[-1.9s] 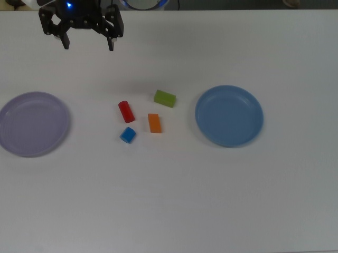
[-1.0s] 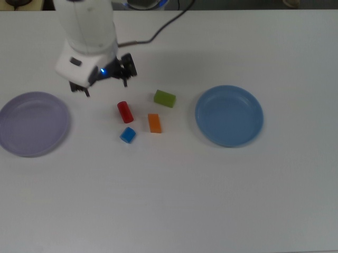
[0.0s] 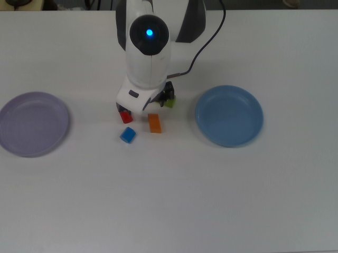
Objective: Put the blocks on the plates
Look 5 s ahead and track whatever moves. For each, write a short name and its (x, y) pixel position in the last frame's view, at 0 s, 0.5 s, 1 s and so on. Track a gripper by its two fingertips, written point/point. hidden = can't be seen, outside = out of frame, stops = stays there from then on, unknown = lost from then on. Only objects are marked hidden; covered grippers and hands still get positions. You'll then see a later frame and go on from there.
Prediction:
orange rectangular block: (155, 123) (155, 123) (155, 123) (162, 122) (199, 115) (222, 116) (224, 123) stops
gripper: (130, 112)/(160, 105) (137, 125)/(162, 121) (144, 125)/(161, 122) (148, 123)/(158, 122) (193, 110)/(204, 108) (215, 119)/(225, 116) (214, 121)/(236, 114) (180, 110)/(202, 92) (140, 115)/(156, 93) (144, 108)/(158, 84) (165, 100)/(178, 77)

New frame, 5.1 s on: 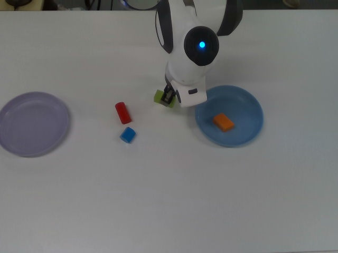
orange rectangular block: (224, 123) (224, 123) (224, 123) (224, 123) (224, 123) (224, 123) (219, 125) (216, 126) stops
green rectangular block: (165, 99) (164, 95) (164, 95) (161, 93) (205, 92) (239, 104) (239, 111) stops
gripper: (166, 99)/(178, 78) (164, 105)/(175, 84) (165, 102)/(173, 88) (164, 100)/(169, 92) (196, 95)/(202, 88) (239, 113)/(248, 109) (230, 119)/(247, 112) (171, 125)/(203, 125) (112, 123)/(142, 134) (120, 126)/(143, 136) (120, 129)/(131, 135)

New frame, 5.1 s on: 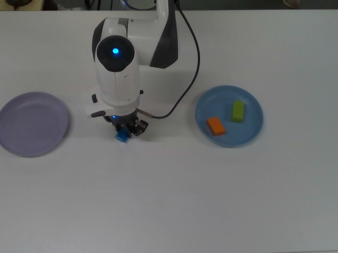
blue cube: (123, 135) (77, 128) (27, 121) (19, 124) stops
red cylinder block: hidden hidden (123, 113) (123, 113) (124, 113) (123, 113) (123, 113) (119, 114) (108, 114) (57, 116) (37, 121)
gripper: (120, 130)/(131, 135) (81, 126)/(93, 131) (16, 113)/(29, 114) (14, 122)/(30, 122) (10, 120)/(44, 118) (67, 104)/(97, 93) (110, 120)/(136, 108) (114, 121)/(129, 115) (107, 120)/(117, 116) (45, 116)/(57, 114) (31, 125)/(43, 124)

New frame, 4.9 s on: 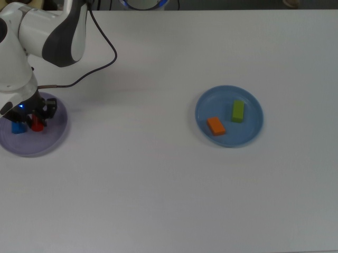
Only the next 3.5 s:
gripper: (33, 126)/(45, 124) (27, 125)/(44, 123) (50, 132)/(82, 132) (90, 101)/(124, 105) (92, 32)/(127, 45) (99, 26)/(137, 35) (105, 39)/(144, 43) (100, 30)/(141, 35)

